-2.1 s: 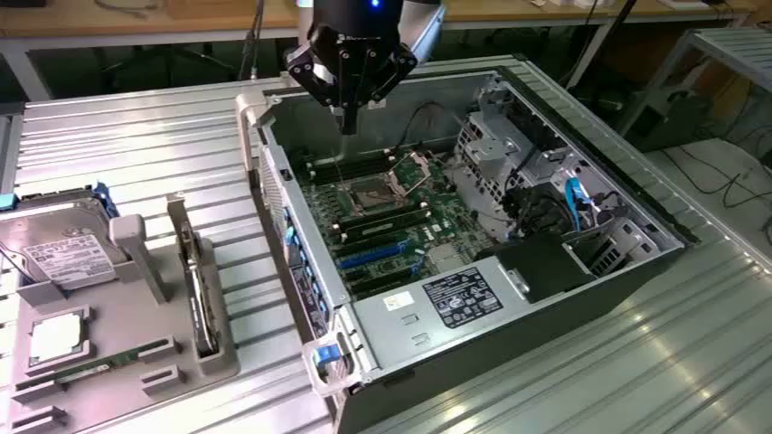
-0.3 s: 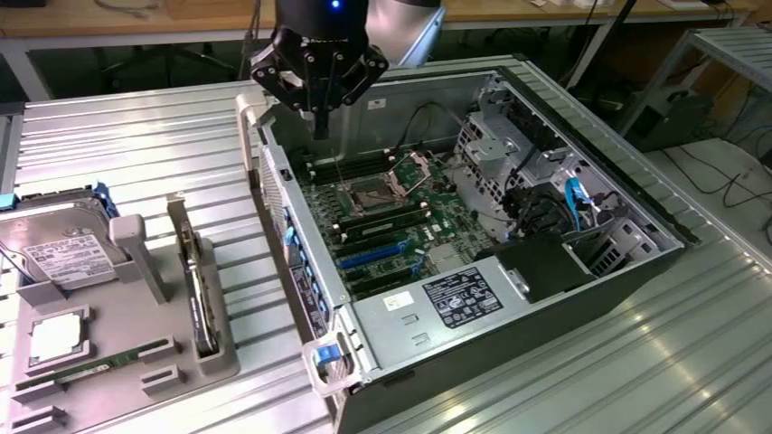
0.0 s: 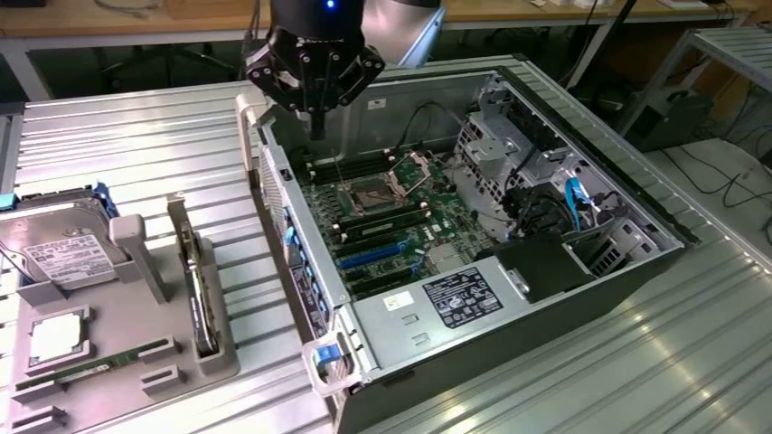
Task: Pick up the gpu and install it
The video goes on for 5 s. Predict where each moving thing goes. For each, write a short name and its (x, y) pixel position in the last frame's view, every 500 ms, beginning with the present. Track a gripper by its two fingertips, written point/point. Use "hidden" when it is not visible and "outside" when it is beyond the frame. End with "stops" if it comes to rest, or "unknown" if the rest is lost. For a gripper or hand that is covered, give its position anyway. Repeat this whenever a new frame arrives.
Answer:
gripper: (317, 134)/(316, 134) (308, 135)/(308, 135) (298, 137)/(298, 137) (286, 140)/(286, 140) (280, 142)/(279, 142) (277, 144)/(276, 144) (270, 148)/(269, 149) (261, 153)/(260, 154) (246, 159)/(246, 159) (233, 165)/(232, 165) (220, 170)/(220, 170)

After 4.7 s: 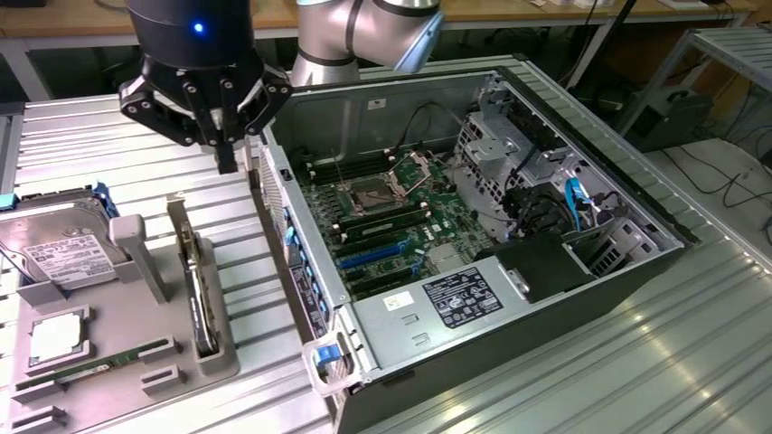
gripper: (228, 167)/(227, 167) (215, 173)/(214, 173) (202, 179)/(201, 179) (188, 187)/(188, 187) (177, 197)/(176, 198) (165, 208)/(164, 208) (155, 212)/(154, 212) (155, 212)/(154, 212) (155, 212)/(154, 212) (158, 212)/(151, 213) (170, 209)/(139, 216)

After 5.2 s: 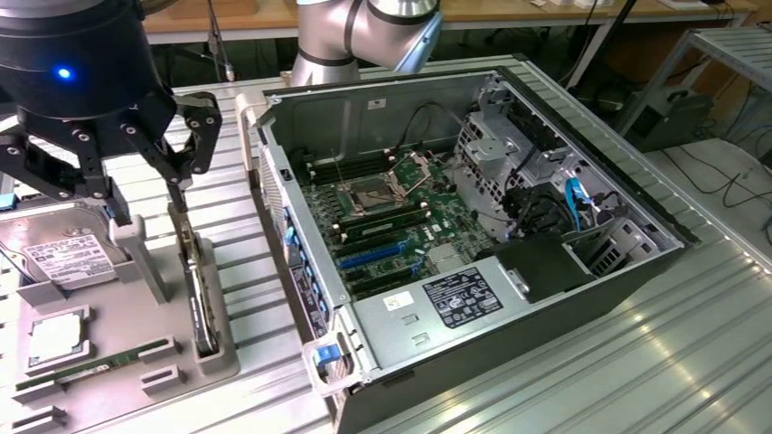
gripper: (177, 206)/(130, 217) (182, 203)/(124, 215) (183, 204)/(125, 217) (185, 211)/(128, 224) (188, 220)/(133, 233) (191, 226)/(137, 239) (197, 230)/(144, 243) (201, 234)/(149, 247) (204, 241)/(154, 254) (206, 247)/(157, 260) (208, 252)/(159, 264)

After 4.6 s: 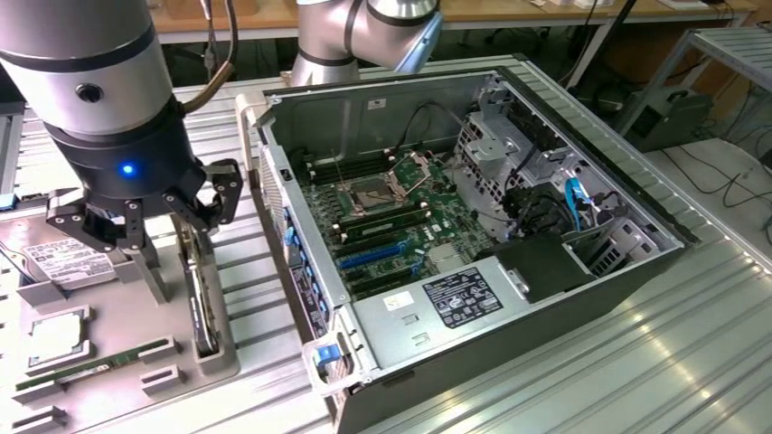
gripper: (206, 248)/(157, 261) (208, 253)/(160, 266) (210, 258)/(163, 271) (211, 263)/(165, 276) (213, 268)/(168, 280) (214, 272)/(170, 285) (215, 275)/(172, 287) (217, 279)/(174, 292) (218, 284)/(176, 296) (220, 289)/(179, 301) (221, 294)/(181, 306)

